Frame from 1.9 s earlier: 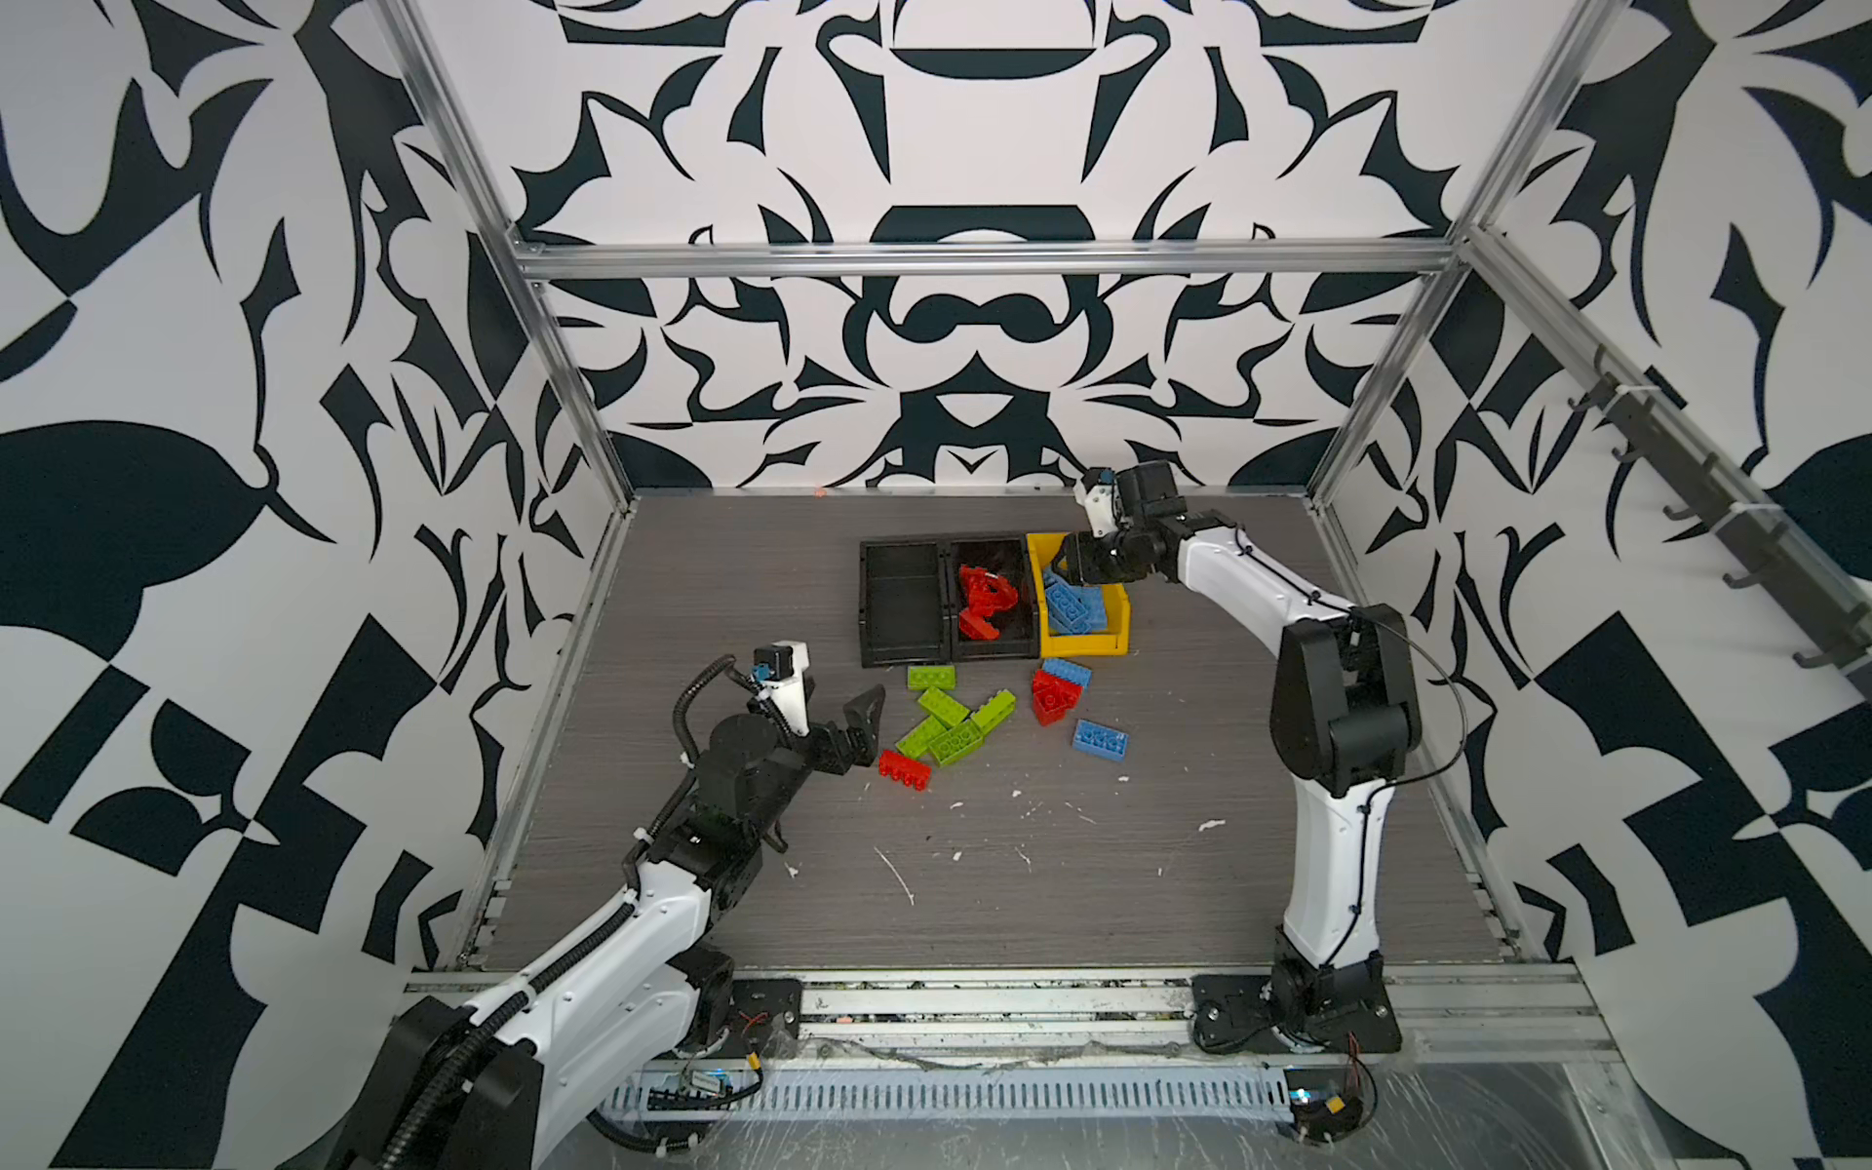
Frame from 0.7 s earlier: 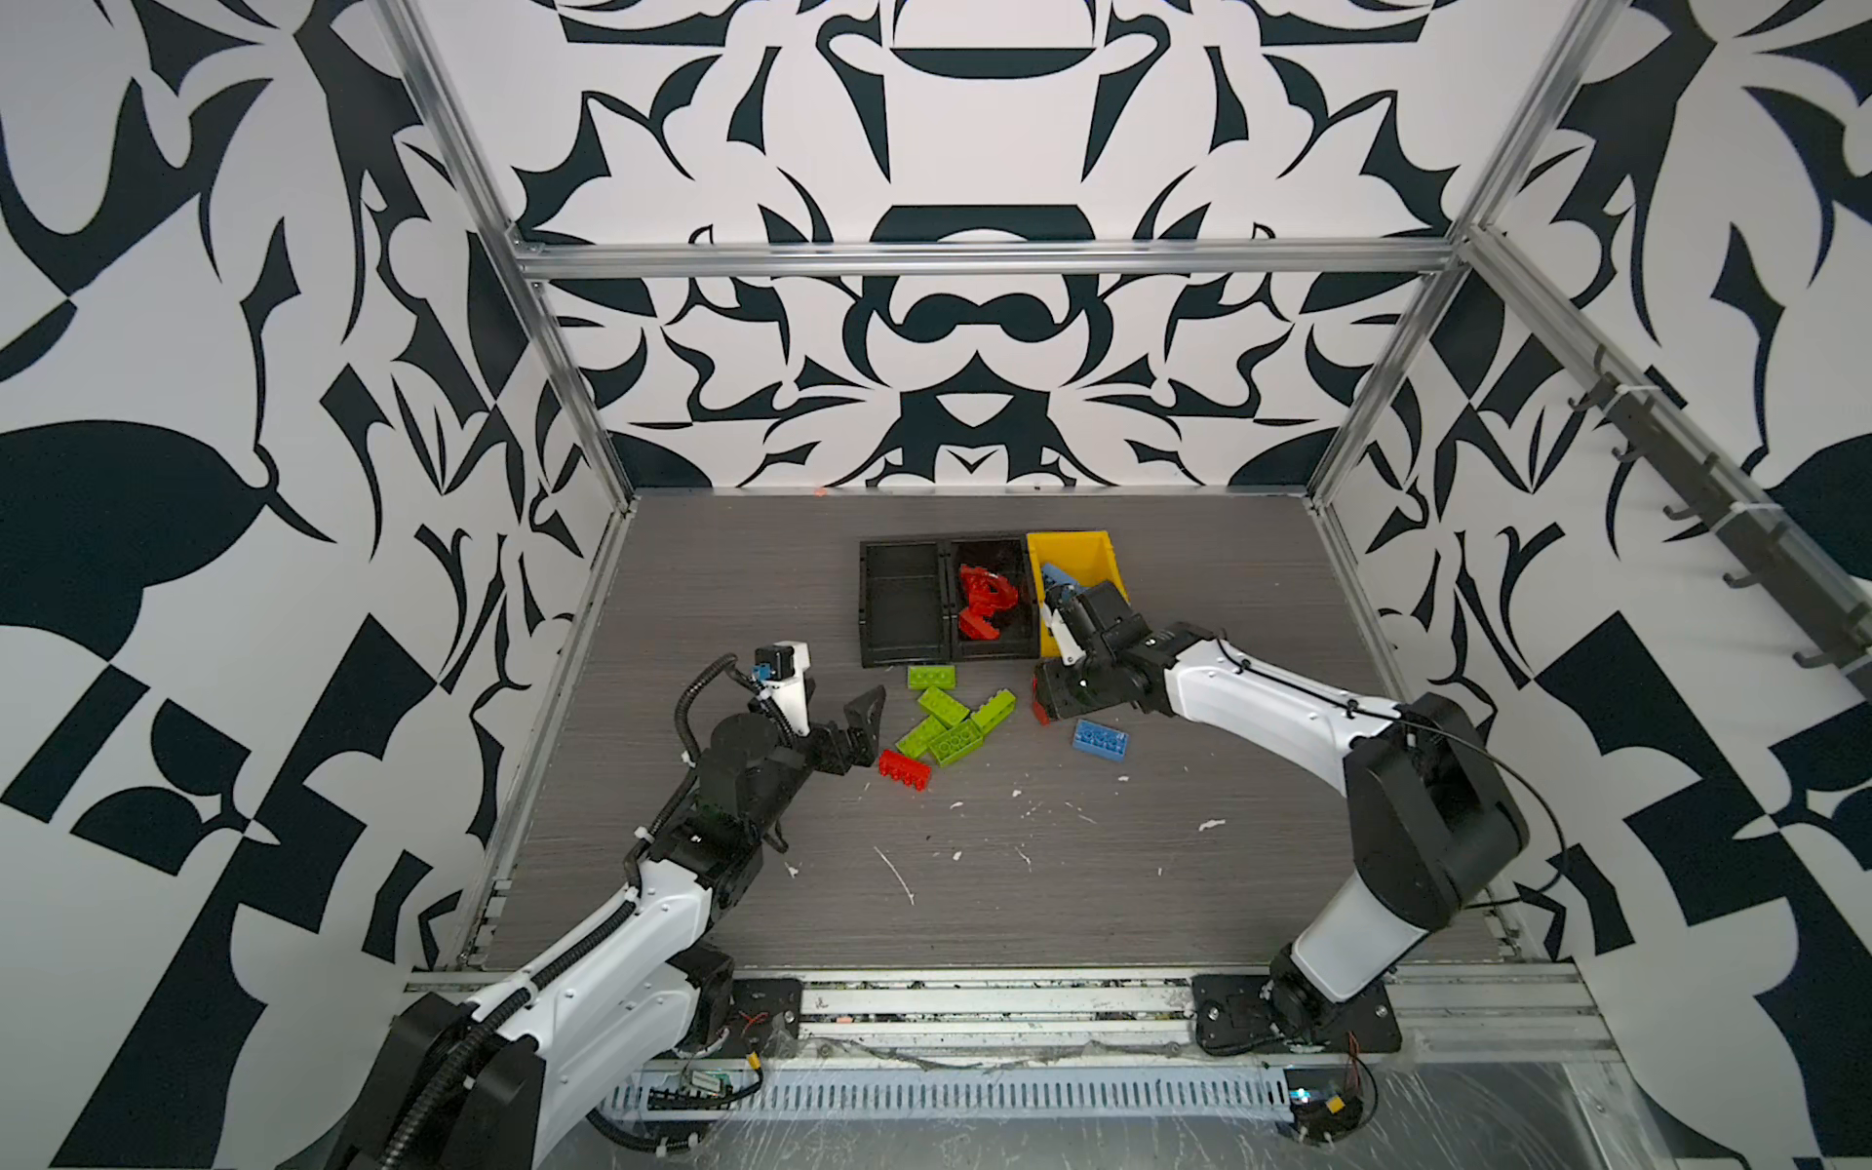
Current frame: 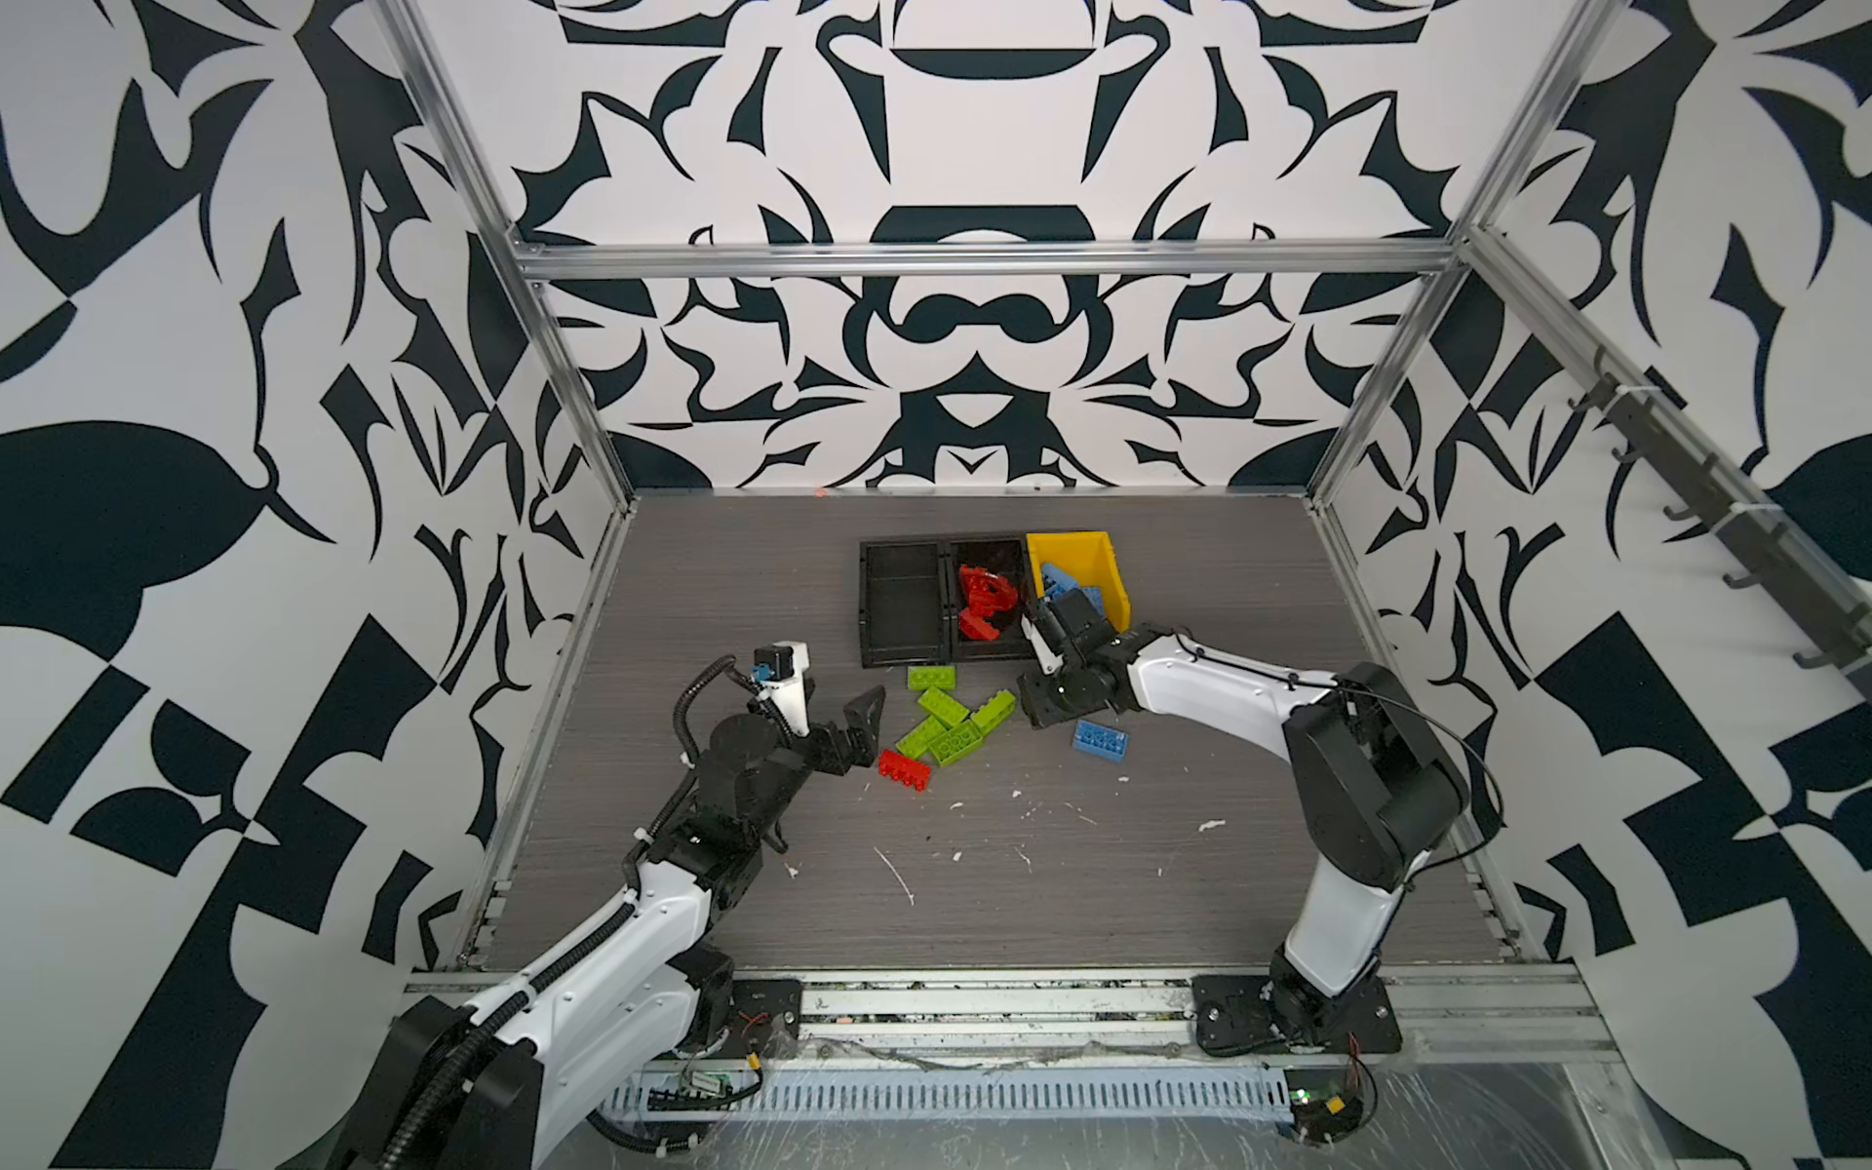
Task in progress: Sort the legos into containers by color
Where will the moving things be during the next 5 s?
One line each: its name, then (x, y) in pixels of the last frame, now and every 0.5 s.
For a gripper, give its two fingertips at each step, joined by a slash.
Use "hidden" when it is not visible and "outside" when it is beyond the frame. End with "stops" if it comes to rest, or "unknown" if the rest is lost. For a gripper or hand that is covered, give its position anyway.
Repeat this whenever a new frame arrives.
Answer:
red lego brick: hidden hidden hidden (1041, 689) (1027, 667) (1000, 594) stops
robot's right gripper: (1024, 707)/(1063, 695) (1027, 701)/(1056, 691) (1031, 700)/(1055, 692) (1037, 696)/(1059, 688) (1015, 654)/(1036, 648) (989, 569)/(1011, 564) (987, 566)/(1017, 560) (1014, 592)/(1052, 583) (1055, 706)/(1100, 694) (1056, 719)/(1103, 709) (1056, 744)/(1103, 738)

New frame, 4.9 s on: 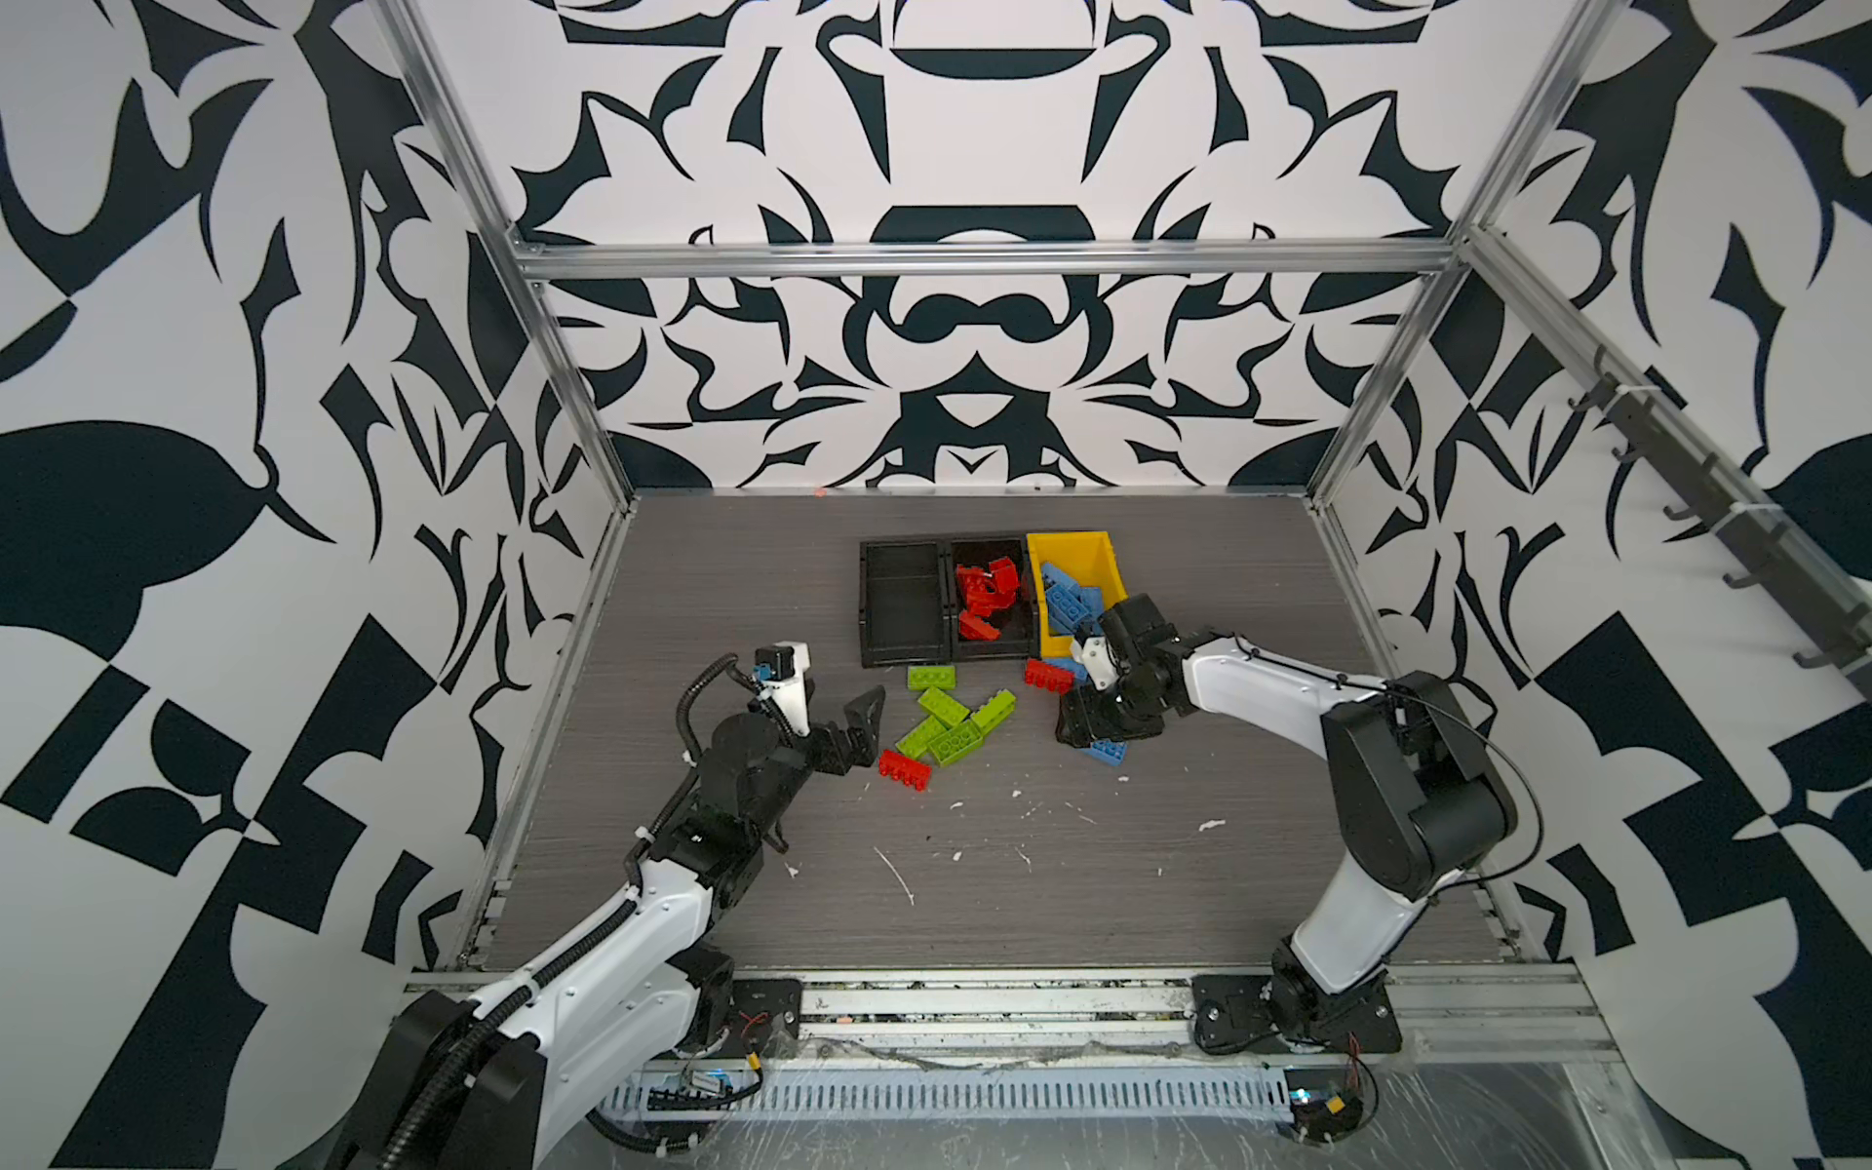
blue lego brick: (1100, 746) (1091, 763) (1091, 766) (1088, 749) (1098, 604) (1086, 594) (1078, 592) (1076, 600) hidden hidden hidden
robot's right gripper: (1057, 737)/(1104, 731) (1055, 761)/(1098, 754) (1071, 764)/(1097, 758) (1067, 742)/(1089, 738) (1081, 590)/(1102, 591) (1066, 567)/(1086, 567) (1059, 564)/(1086, 566) (1051, 586)/(1091, 583) (1024, 674)/(1063, 659) stops

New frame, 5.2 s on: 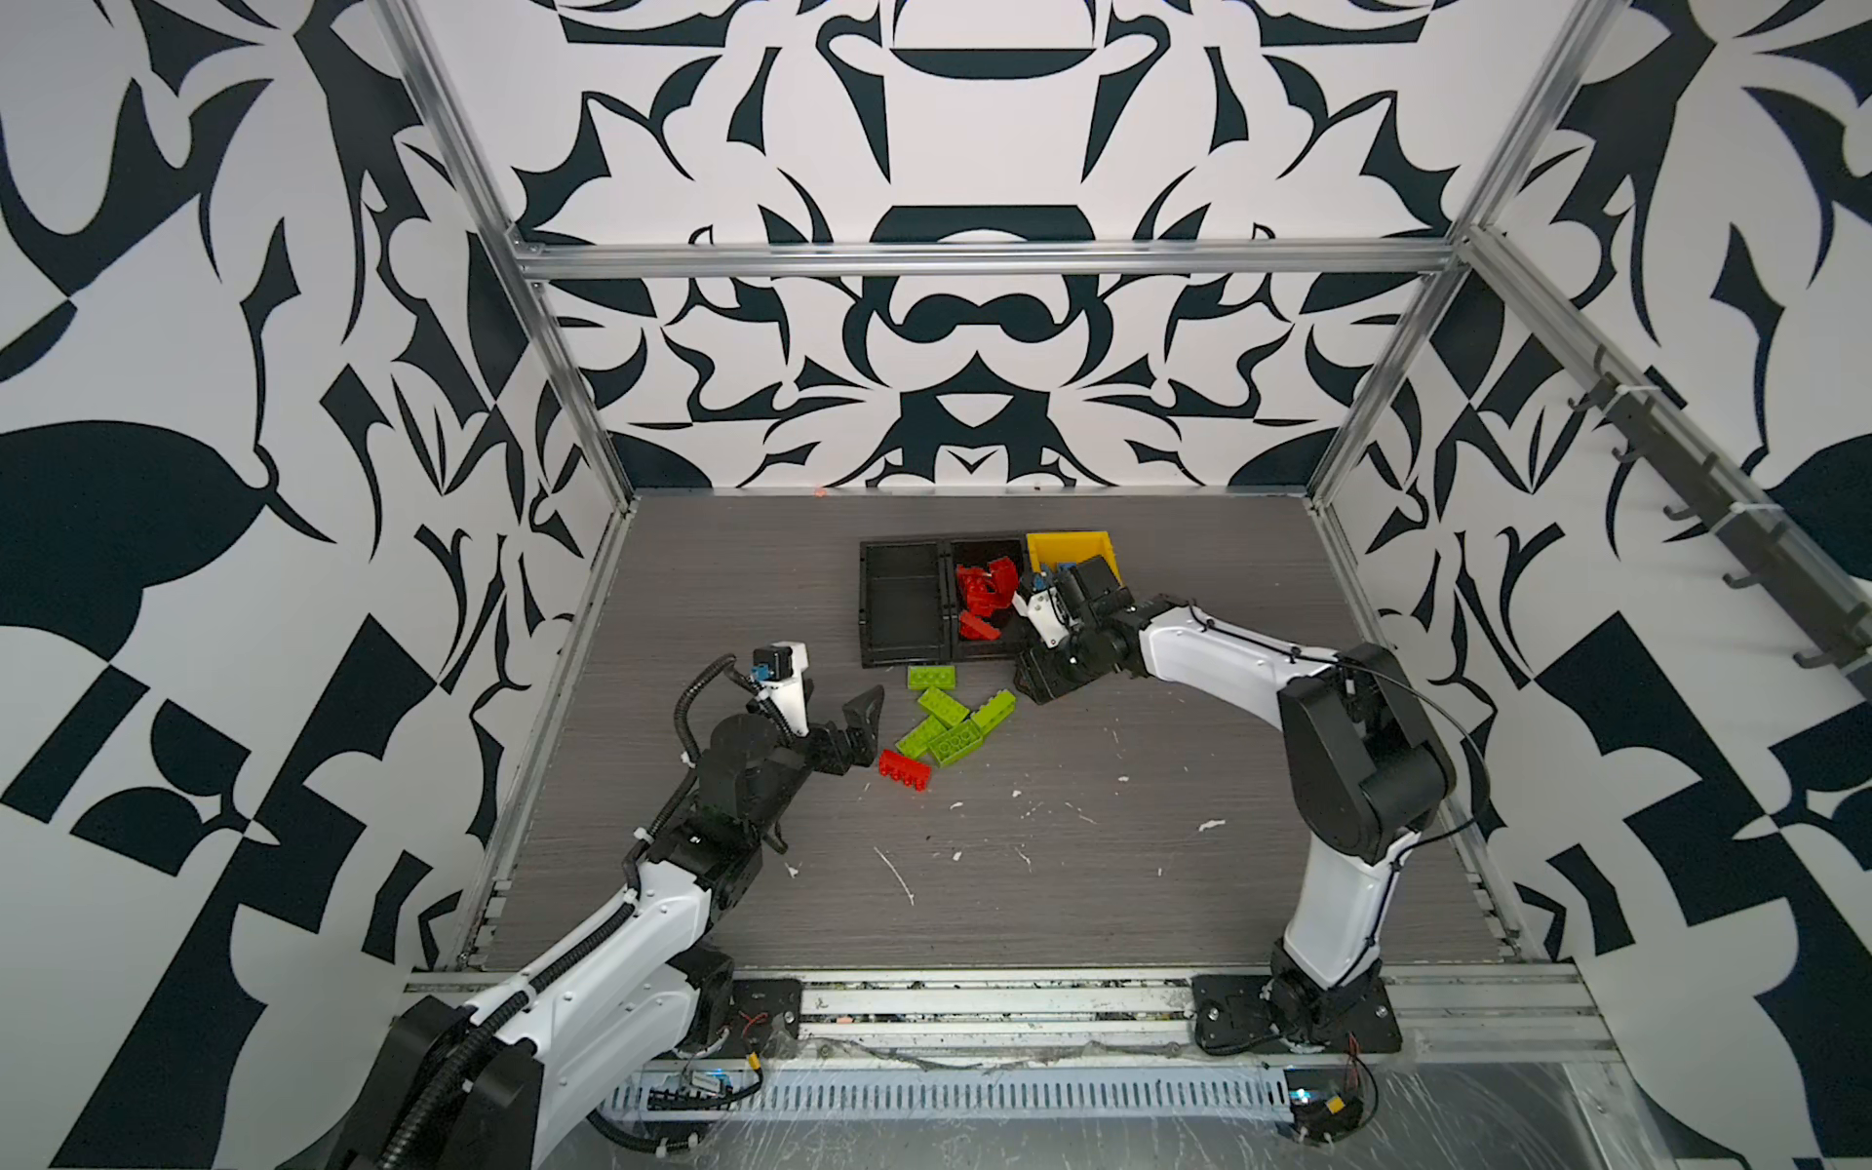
red lego brick: hidden (1047, 676) hidden hidden (1047, 679) (1047, 679) (1047, 679) (1047, 676) (1040, 629) (1008, 583) (1004, 599)
robot's right gripper: (1015, 686)/(1051, 669) (1027, 700)/(1062, 684) (1021, 689)/(1059, 670) (1011, 681)/(1049, 661) (1023, 707)/(1057, 690) (1040, 705)/(1074, 691) (1030, 709)/(1059, 697) (1038, 704)/(1054, 697) (1037, 660)/(1053, 654) (992, 594)/(1008, 589) (982, 586)/(1002, 581)

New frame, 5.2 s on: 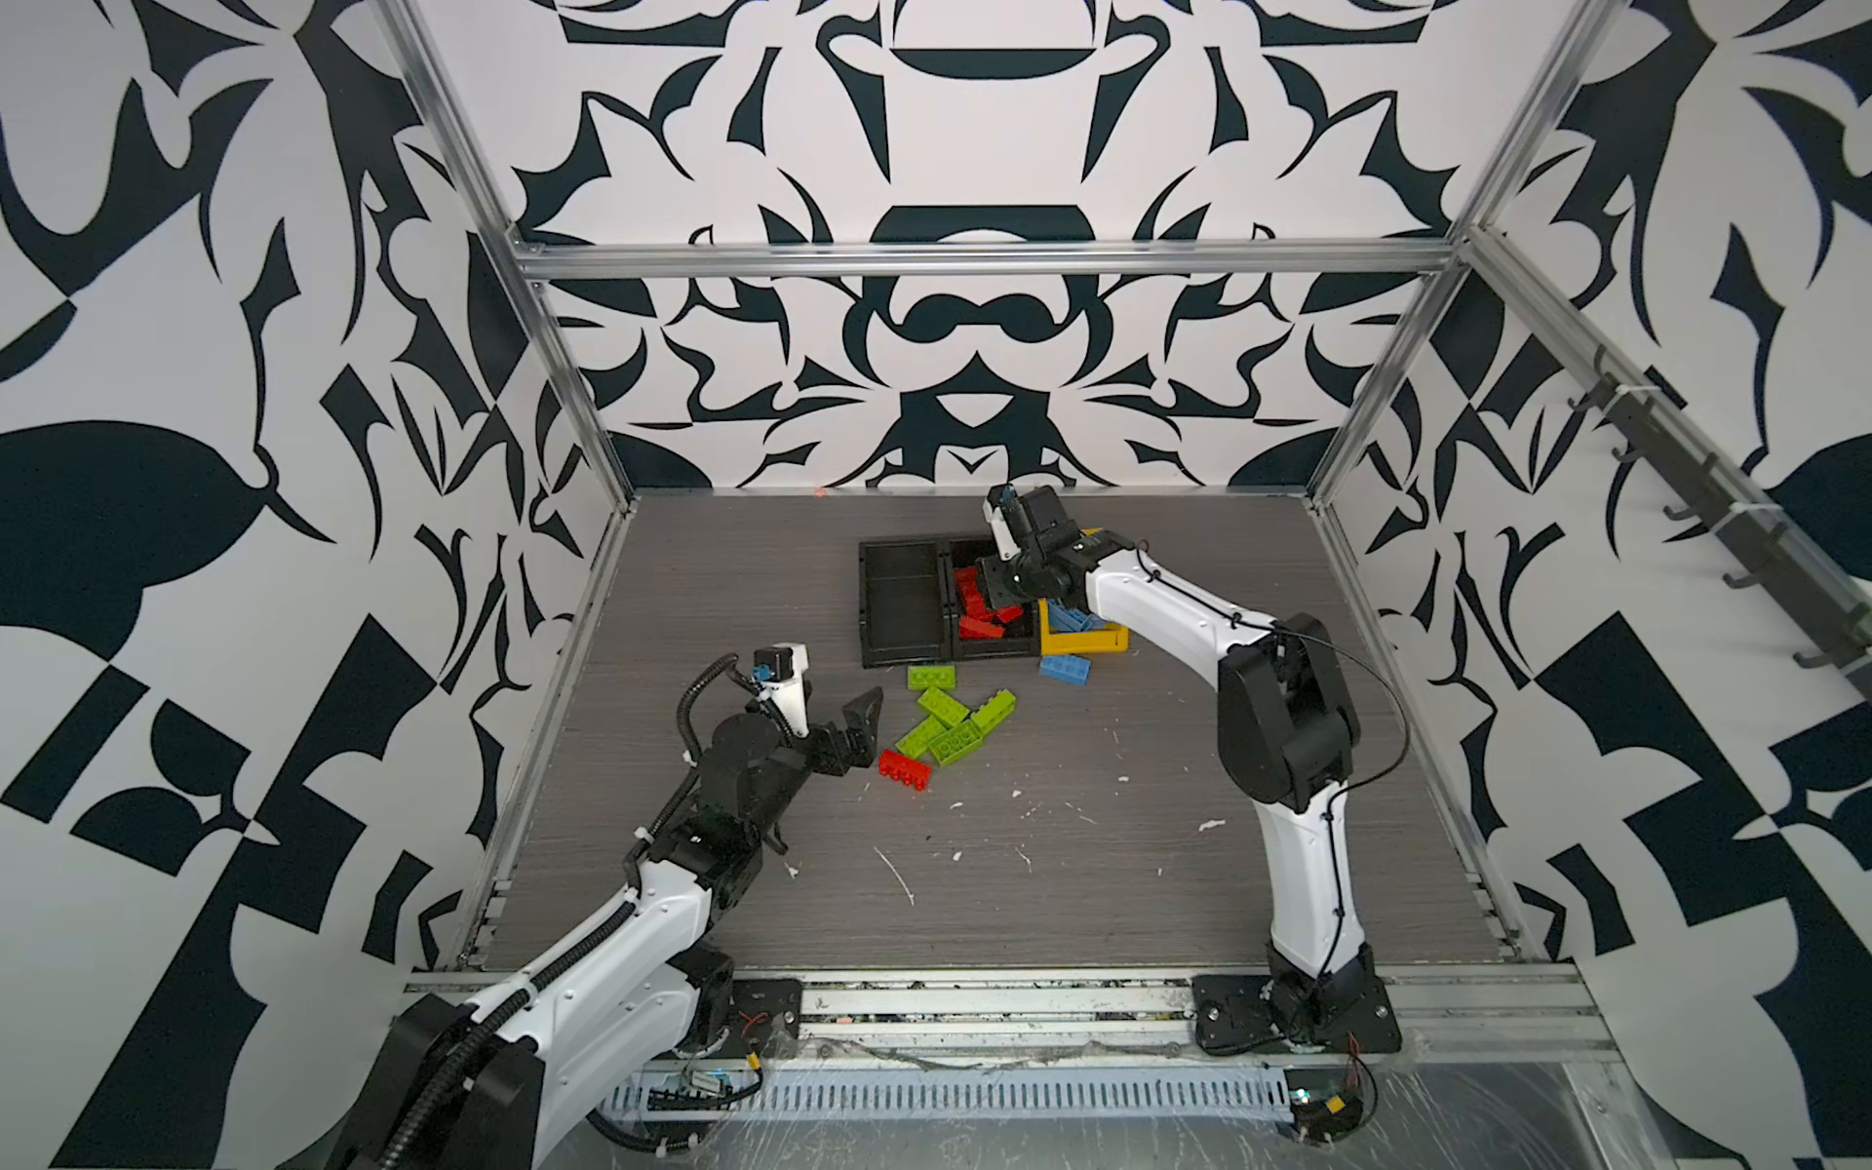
blue lego brick: (1065, 667) (1065, 667) (1065, 667) hidden hidden hidden hidden hidden hidden (1073, 576) (1072, 574)
robot's right gripper: (975, 584)/(1010, 575) (1030, 614)/(1082, 608) (1041, 658)/(1101, 655) (1041, 667)/(1102, 666) (1037, 665)/(1098, 664) (1038, 663)/(1093, 661) (1045, 666)/(1093, 665) (1061, 677)/(1110, 676) (1065, 646)/(1114, 645) (1064, 566)/(1111, 568) (1058, 563)/(1103, 565)

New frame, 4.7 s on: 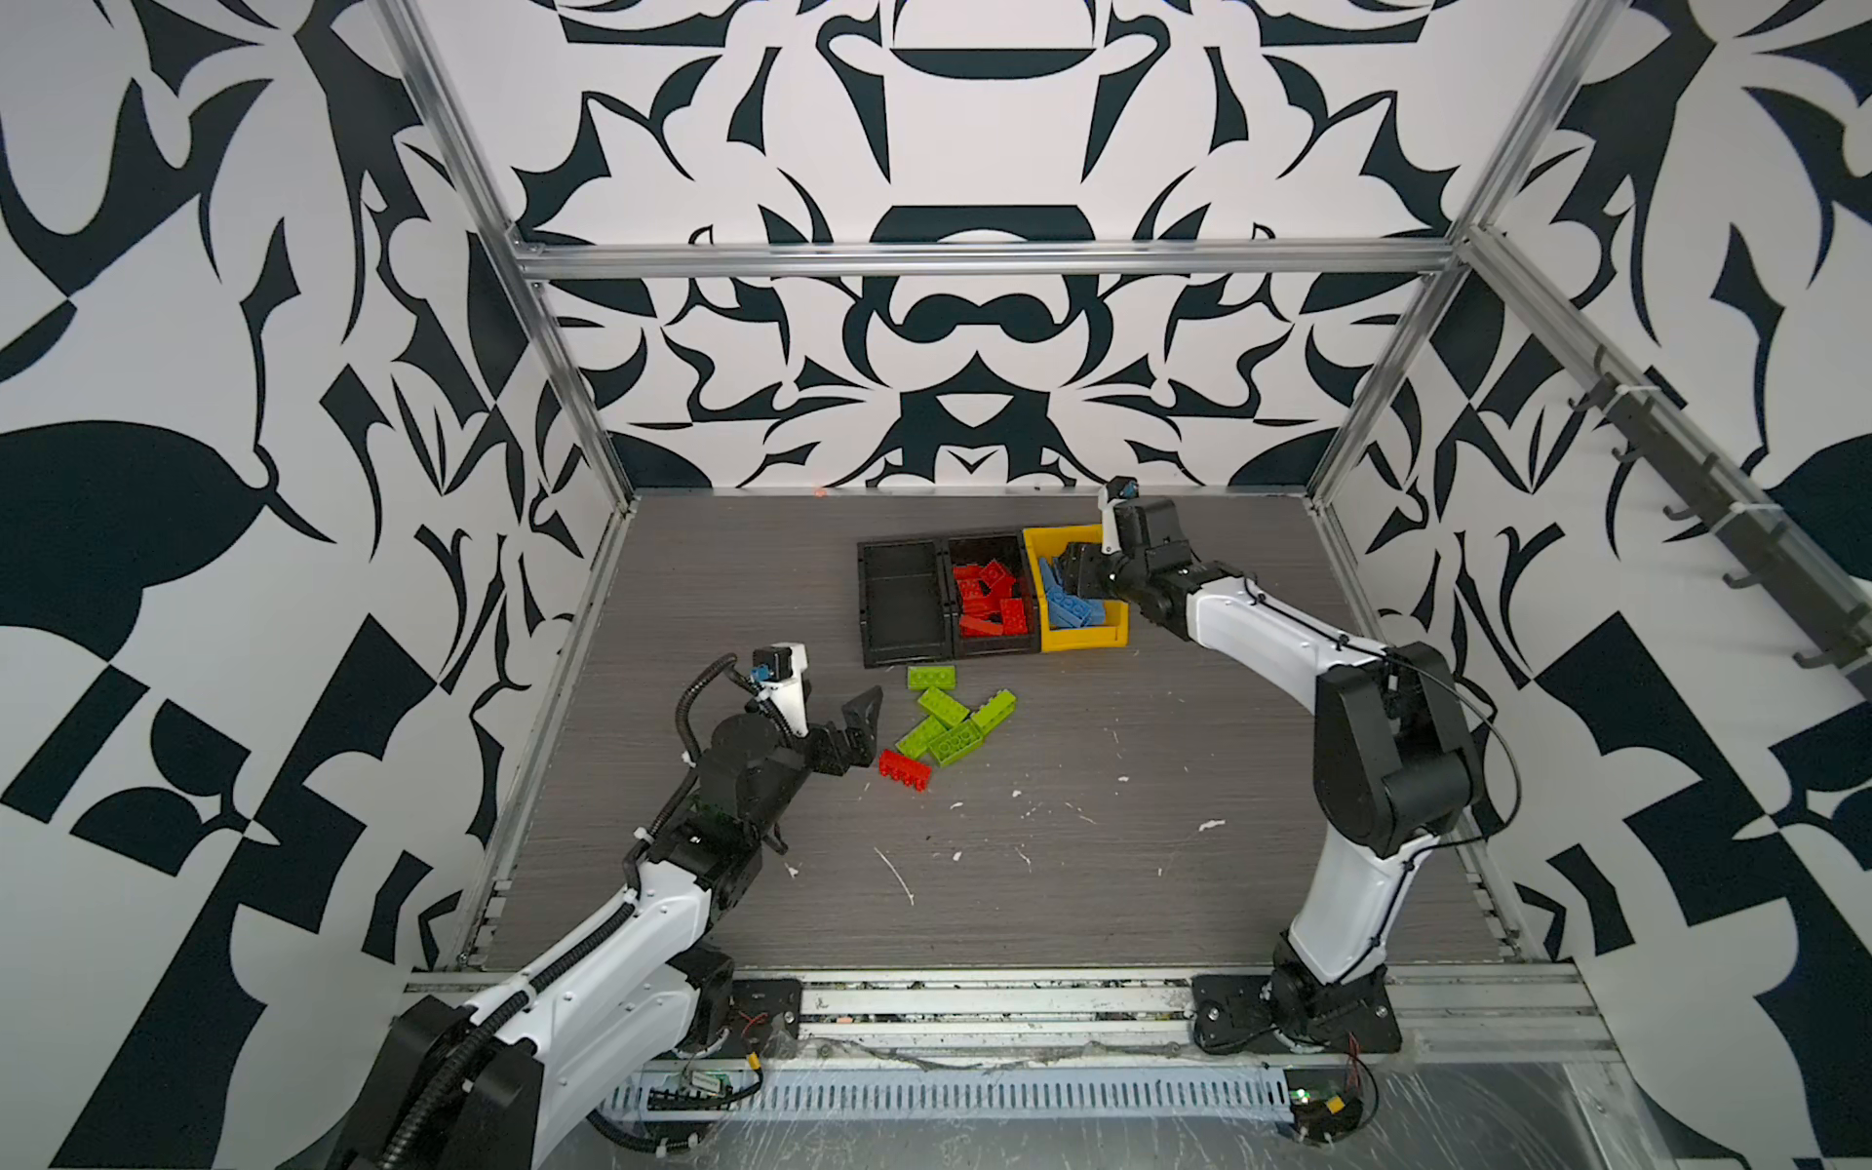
red lego brick: (904, 769) (904, 769) (904, 769) (904, 769) (904, 769) hidden hidden hidden hidden hidden (994, 588)
robot's left gripper: (805, 683)/(873, 688) (805, 683)/(873, 688) (805, 683)/(873, 688) (784, 687)/(853, 682) (748, 695)/(812, 672) (742, 706)/(805, 678) (717, 732)/(769, 691) (726, 730)/(777, 691) (727, 730)/(778, 691) (730, 727)/(781, 689) (752, 719)/(804, 688)
robot's right gripper: (1059, 562)/(1105, 564) (1057, 556)/(1101, 558) (1053, 551)/(1106, 552) (985, 614)/(1026, 597) (897, 748)/(925, 715) (875, 767)/(899, 735) (878, 777)/(898, 747) (883, 770)/(895, 752) (875, 761)/(886, 746) (887, 691)/(900, 679) (967, 559)/(983, 554)

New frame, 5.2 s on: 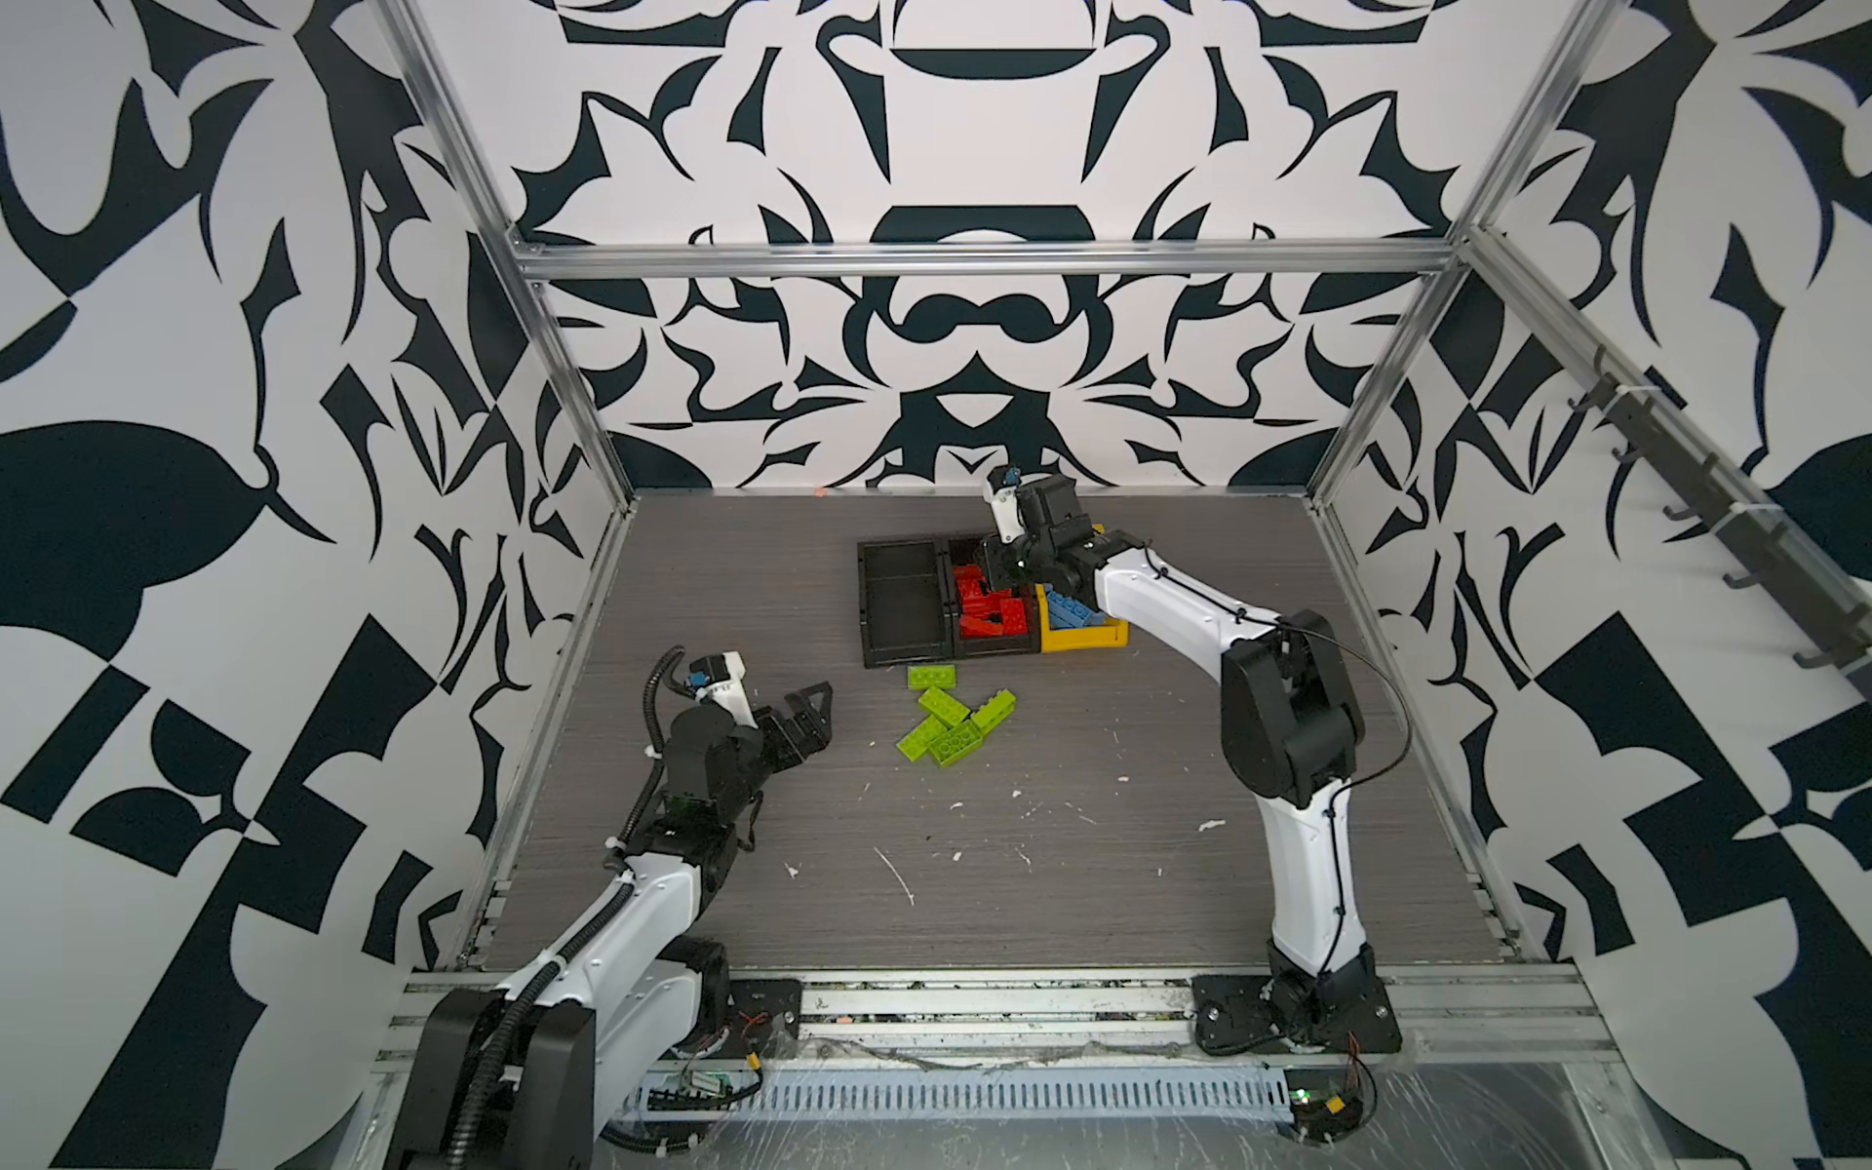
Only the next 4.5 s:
green lego brick: (994, 711) (994, 711) (994, 711) (994, 711) (994, 711) hidden hidden (1003, 714) (1000, 686) (948, 628)
robot's left gripper: (768, 708)/(823, 686) (797, 697)/(856, 687) (835, 687)/(896, 687) (891, 720)/(958, 741) (955, 689)/(1012, 718) (980, 695)/(1019, 721) (985, 706)/(1011, 725) (985, 709)/(1004, 724) (992, 696)/(1006, 706) (928, 627)/(944, 633)
robot's right gripper: (973, 557)/(987, 553) (960, 562)/(988, 556) (995, 535)/(1042, 518) (1104, 635)/(1165, 617) (1117, 648)/(1185, 634) (1143, 657)/(1209, 651) (1135, 665)/(1205, 660) stops

